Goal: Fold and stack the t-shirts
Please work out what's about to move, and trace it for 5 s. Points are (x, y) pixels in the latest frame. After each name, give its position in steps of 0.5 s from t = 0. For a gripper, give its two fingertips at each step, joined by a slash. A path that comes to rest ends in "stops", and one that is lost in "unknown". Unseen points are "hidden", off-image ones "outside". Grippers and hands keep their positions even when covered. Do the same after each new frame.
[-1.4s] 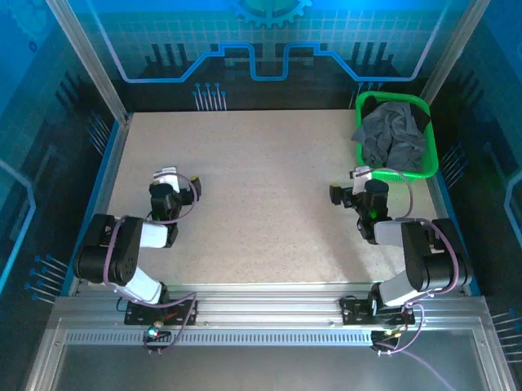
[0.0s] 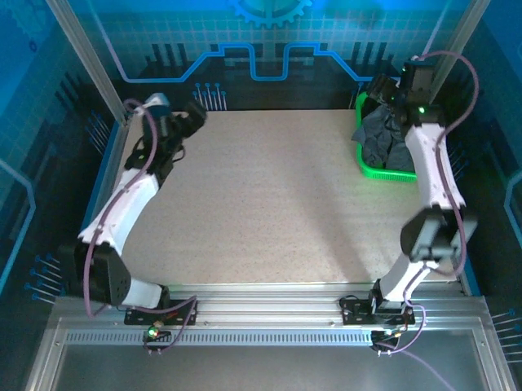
grey t-shirt: (391, 137) (390, 137) (388, 137) (351, 145) (289, 159) (239, 170) (237, 168) (254, 167) (262, 178) (264, 191) (260, 202)
robot's left gripper: (175, 125)/(197, 107) (254, 154)/(271, 145) (253, 156)/(267, 149) (247, 158)/(262, 151) (180, 153)/(201, 141) (178, 189)/(195, 178) (194, 192)/(206, 182) (211, 169)/(227, 157) (255, 173)/(273, 167) (263, 178)/(263, 178) (237, 206)/(238, 206)
robot's right gripper: (377, 85)/(401, 98) (365, 142)/(378, 153) (378, 139)/(379, 139) (371, 61)/(371, 61) (232, 111)/(253, 108) (279, 173)/(295, 175) (272, 182)/(273, 182) (295, 141)/(296, 141) (318, 197)/(318, 197) (325, 219)/(325, 219) (320, 240)/(330, 240)

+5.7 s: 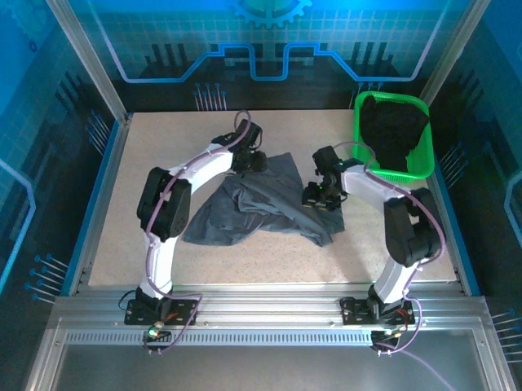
grey t-shirt: (263, 205) (263, 205) (263, 205) (264, 204) (267, 199) (269, 195) (270, 194) (270, 194) (270, 194) (269, 194) (261, 187)
robot's left gripper: (248, 167)/(261, 166) (245, 180)/(262, 185) (252, 169)/(271, 174) (249, 165)/(269, 169) (209, 186)/(227, 183) (217, 201)/(229, 199) (217, 213)/(229, 210) (221, 213)/(229, 210) (225, 212)/(230, 211) (231, 180)/(231, 180) (223, 118)/(223, 117)
robot's right gripper: (307, 204)/(319, 207) (307, 200)/(308, 200) (317, 189)/(317, 189) (323, 188)/(323, 188) (326, 155)/(327, 155) (320, 145)/(329, 148) (315, 154)/(327, 156) (314, 162)/(326, 165) (314, 166)/(326, 168) (302, 195)/(313, 197) (253, 226)/(266, 230)

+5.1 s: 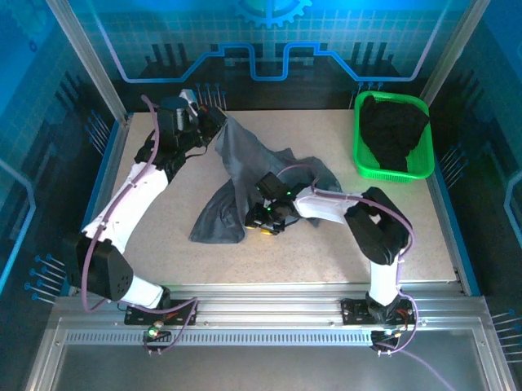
grey t-shirt: (259, 185) (258, 183) (257, 182) (275, 177) (261, 182) (238, 191) (241, 191) (247, 175) (252, 158) (257, 141) (250, 130)
robot's left gripper: (223, 115)/(224, 114) (225, 107)/(225, 107) (227, 105)/(227, 105) (227, 106)/(227, 106) (204, 107)/(204, 107) (184, 138)/(184, 138) (184, 145)/(184, 145) (184, 145)/(184, 145) (185, 143)/(185, 143) (149, 101)/(149, 101) (97, 50)/(97, 49)
robot's right gripper: (249, 226)/(261, 230) (241, 224)/(254, 228) (239, 225)/(241, 226) (287, 193)/(287, 193) (247, 173)/(248, 173) (220, 234)/(233, 230) (231, 251)/(245, 239) (236, 252)/(244, 244) (267, 219)/(268, 219) (327, 114)/(327, 114) (365, 89)/(366, 89)

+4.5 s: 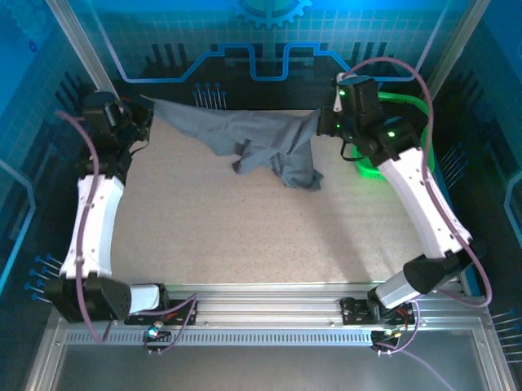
grey t-shirt: (257, 141) (250, 130) (242, 119) (240, 117) (244, 130) (249, 142) (252, 150) (254, 163) (258, 181) (258, 181) (240, 186)
robot's left gripper: (150, 102)/(150, 102) (97, 50)/(96, 50) (148, 58)/(148, 57) outside (135, 140)/(134, 128) (165, 188)/(167, 177) (192, 177)/(194, 174) (194, 218)/(195, 215) (196, 236)/(198, 229) (197, 177)/(200, 172) (176, 186)/(177, 181)
robot's right gripper: (326, 115)/(327, 115) (366, 89)/(367, 89) (317, 67)/(318, 67) (344, 16)/(344, 16) (350, 120)/(357, 124) (327, 171)/(340, 176) (313, 168)/(323, 171) (317, 200)/(327, 201) (326, 224)/(339, 226) (314, 195)/(327, 198) (304, 188)/(316, 191)

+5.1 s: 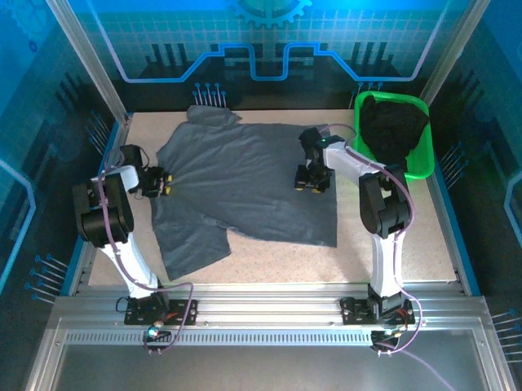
grey t-shirt: (236, 187) (236, 187) (236, 186) (236, 186) (236, 185) (236, 185) (235, 185) (239, 191) (244, 196) (246, 187) (246, 179)
robot's left gripper: (169, 189)/(170, 181) (169, 202)/(174, 190) (170, 277)/(177, 262) (168, 287)/(177, 271) (174, 270)/(174, 269) (169, 265)/(170, 265) (169, 261)/(169, 261) (163, 268)/(163, 268) (162, 273)/(162, 272) (183, 197)/(183, 197) (177, 172)/(177, 171)
robot's right gripper: (300, 189)/(312, 191) (304, 213)/(317, 214) (310, 201)/(323, 204) (307, 195)/(321, 199) (321, 215)/(335, 220) (333, 233)/(345, 241) (336, 235)/(336, 235) (343, 238)/(343, 238) (352, 253)/(353, 254) (346, 214)/(346, 215) (341, 196)/(342, 196)

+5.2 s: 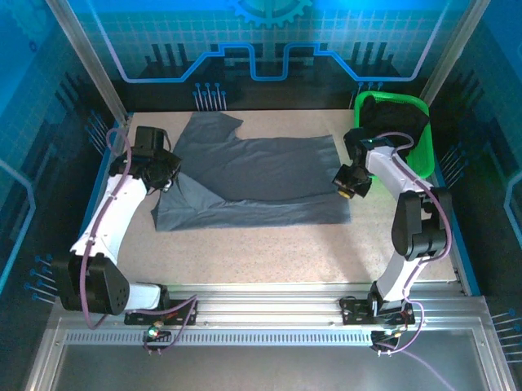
grey t-shirt: (245, 178) (245, 177) (245, 176) (245, 176) (245, 176) (245, 176) (248, 199) stops
robot's left gripper: (174, 171)/(174, 171) (170, 169)/(170, 169) (171, 167)/(171, 167) (173, 165)/(177, 159) (174, 194)/(176, 192) (181, 220)/(181, 218) (175, 250)/(175, 248) (188, 228)/(193, 215) (200, 234)/(204, 222) (205, 212)/(205, 212) (224, 188)/(224, 188)
robot's right gripper: (344, 194)/(344, 194) (344, 193)/(345, 193) (343, 191)/(343, 191) (339, 184)/(345, 187) (337, 195)/(347, 199) (326, 211)/(335, 214) (333, 237)/(343, 240) (299, 201)/(315, 206) (287, 195)/(303, 201) (289, 196)/(304, 202) (293, 195)/(308, 202)

